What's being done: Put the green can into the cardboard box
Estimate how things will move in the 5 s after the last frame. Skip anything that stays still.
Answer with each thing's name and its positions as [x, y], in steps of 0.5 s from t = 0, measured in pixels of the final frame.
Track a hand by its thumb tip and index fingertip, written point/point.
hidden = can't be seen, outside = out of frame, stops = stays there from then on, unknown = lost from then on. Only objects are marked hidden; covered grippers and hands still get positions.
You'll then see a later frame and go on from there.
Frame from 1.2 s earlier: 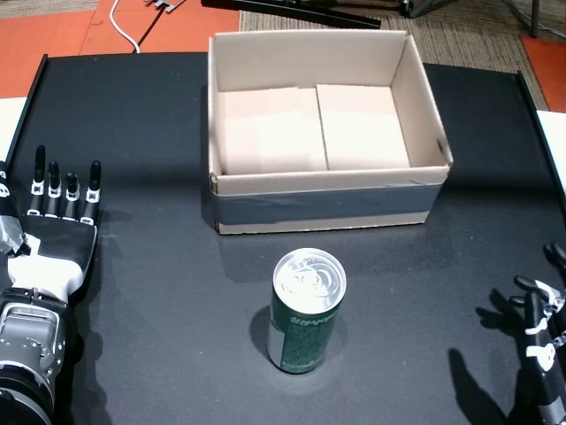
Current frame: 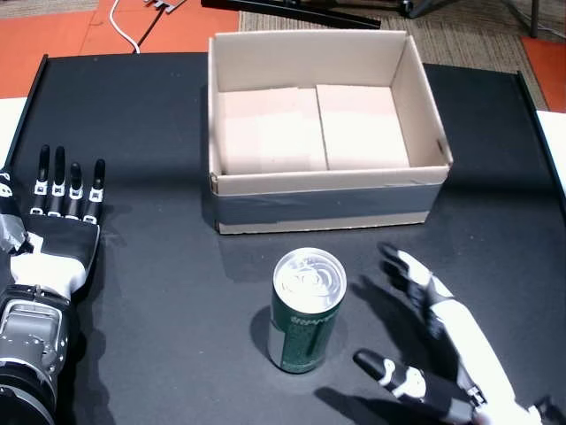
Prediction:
green can: [306, 311] [306, 307] [307, 301] [310, 306] [312, 312] [319, 290] [333, 165] hidden hidden hidden hidden
left robot hand: [4, 169]/[45, 147] [6, 167]/[46, 145] [6, 166]/[47, 143] [5, 166]/[47, 144] [4, 166]/[47, 145] [1, 166]/[44, 143] [0, 167]/[45, 143] [1, 166]/[45, 145] [7, 165]/[50, 142] [11, 161]/[52, 140] [14, 161]/[55, 140]
right robot hand: [356, 356]/[381, 246] [296, 326]/[303, 218] [258, 282]/[256, 189] [267, 309]/[267, 247] [275, 336]/[279, 305] [289, 266]/[279, 285] [282, 173]/[300, 134] [333, 31]/[351, 19] outside [232, 0]/[265, 0] [243, 27]/[275, 15]

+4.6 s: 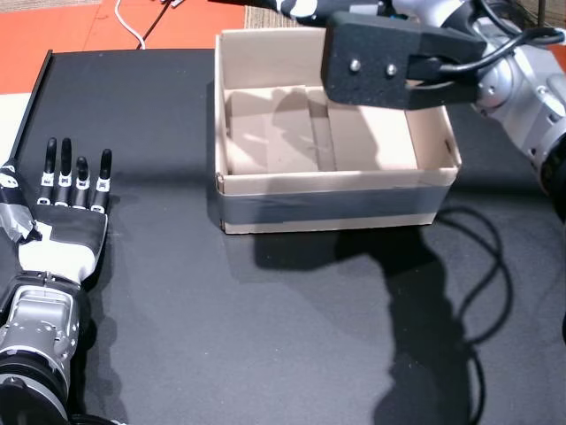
green can: hidden hidden hidden [332, 108] [302, 127] [285, 139] stops
right robot hand: [232, 0]/[265, 0] [246, 34]/[278, 19] [260, 67]/[290, 38] [274, 101]/[302, 58] [288, 112]/[314, 59] [291, 115]/[318, 52] [284, 110]/[313, 40] outside outside [501, 285]/[564, 221] [443, 307]/[507, 222]

